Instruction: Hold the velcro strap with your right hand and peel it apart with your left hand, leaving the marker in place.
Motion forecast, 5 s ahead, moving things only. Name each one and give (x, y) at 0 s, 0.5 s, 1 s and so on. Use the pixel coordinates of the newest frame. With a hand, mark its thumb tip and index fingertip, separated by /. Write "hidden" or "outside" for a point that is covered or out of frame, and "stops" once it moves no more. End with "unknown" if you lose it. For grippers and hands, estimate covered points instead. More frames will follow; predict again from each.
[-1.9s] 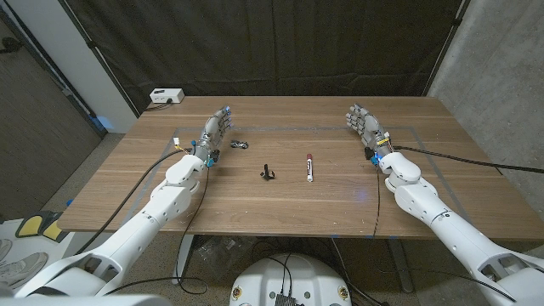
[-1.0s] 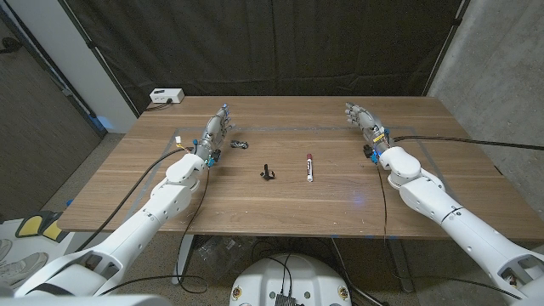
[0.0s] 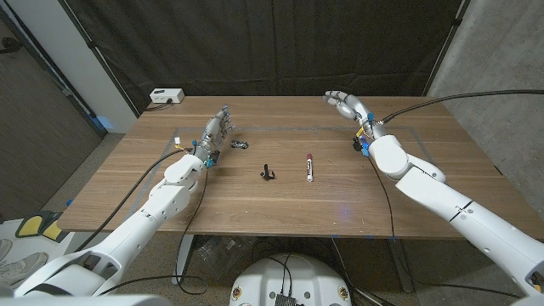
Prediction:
right robot hand: (329, 100)/(326, 94) (312, 105)/(311, 96) (296, 110)/(297, 98) (279, 115)/(282, 100) (274, 127)/(277, 113) (269, 140)/(271, 127) (266, 150)/(268, 139) (265, 160)/(267, 150) (264, 168)/(266, 159) (264, 173)/(266, 165) (263, 174)/(265, 166)

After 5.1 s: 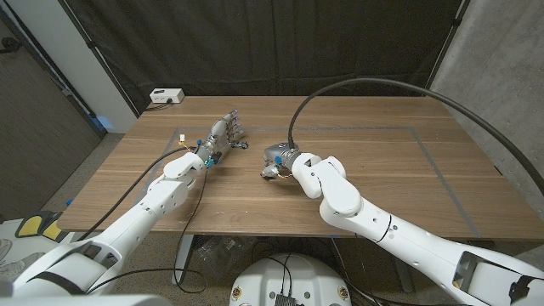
black velcro strap: (267, 173) (267, 173) (264, 172) (268, 170) (268, 166) (268, 161) (263, 152) (254, 142) (252, 132) (256, 121) (261, 115)
left robot hand: (230, 116)/(235, 110) (230, 116)/(235, 110) (230, 116)/(235, 110) (230, 116)/(236, 110) (233, 117)/(239, 111) (237, 117)/(243, 112) (246, 121)/(255, 116) (254, 125)/(264, 120) (256, 126)/(264, 118) (256, 130)/(264, 114) (259, 128)/(266, 109)
right robot hand: (263, 174)/(265, 167) (263, 173)/(264, 167) (263, 174)/(262, 168) (266, 174)/(265, 168) (266, 171)/(266, 164) (266, 167)/(265, 159) (259, 158)/(260, 151) (252, 148)/(252, 140) (249, 138)/(251, 129) (252, 127)/(255, 119) (256, 121)/(259, 114)

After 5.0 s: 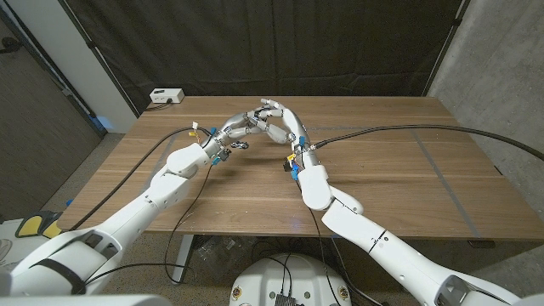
left robot hand: (259, 128)/(266, 110) (258, 123)/(265, 107) (256, 118)/(263, 104) (253, 116)/(262, 103) (251, 115)/(262, 107) (250, 113)/(254, 105) (251, 109)/(253, 103) (251, 106)/(253, 100) (247, 103)/(247, 98) (243, 101)/(242, 96) (242, 99)/(240, 92)

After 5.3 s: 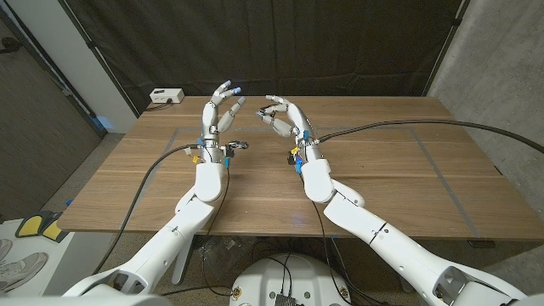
black velcro strap: (265, 110) (269, 104) (270, 100) (265, 101) (265, 99) (269, 96) (264, 94) (257, 94) (254, 94) (254, 96) (254, 101)
left robot hand: (243, 98)/(240, 89) (253, 103)/(247, 90) (259, 106)/(253, 92) (256, 105)/(257, 97) (258, 105)/(258, 94) (262, 105)/(260, 90) (260, 104)/(260, 92) (256, 104)/(257, 95) (252, 103)/(252, 97) (248, 100)/(249, 95) (244, 98)/(245, 94)
right robot hand: (258, 114)/(264, 110) (260, 108)/(267, 105) (262, 103)/(268, 102) (256, 104)/(264, 102) (256, 103)/(263, 101) (260, 99)/(267, 98) (255, 99)/(262, 97) (248, 101)/(256, 97) (247, 102)/(254, 98) (249, 104)/(256, 101) (257, 111)/(262, 107)

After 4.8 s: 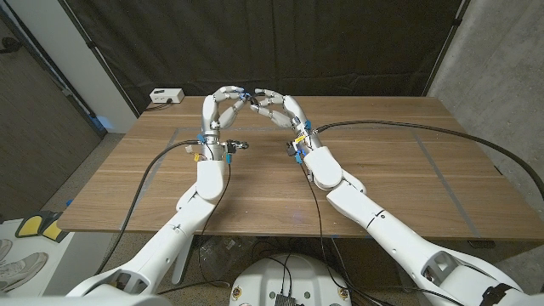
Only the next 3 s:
black velcro strap: (254, 99) (253, 103) (262, 102) (259, 102) (239, 109) (236, 110) (233, 110)
left robot hand: (246, 98)/(247, 94) (241, 98)/(241, 94) (238, 96)/(237, 93) (239, 97)/(238, 94) (234, 100)/(234, 95) (229, 101)/(229, 97) (227, 103)/(226, 99)
right robot hand: (252, 106)/(259, 104) (264, 116)/(264, 110) (282, 115)/(286, 109) (290, 108)/(293, 104) (297, 102)/(296, 98) (302, 96)/(306, 89) (299, 93)/(310, 84)

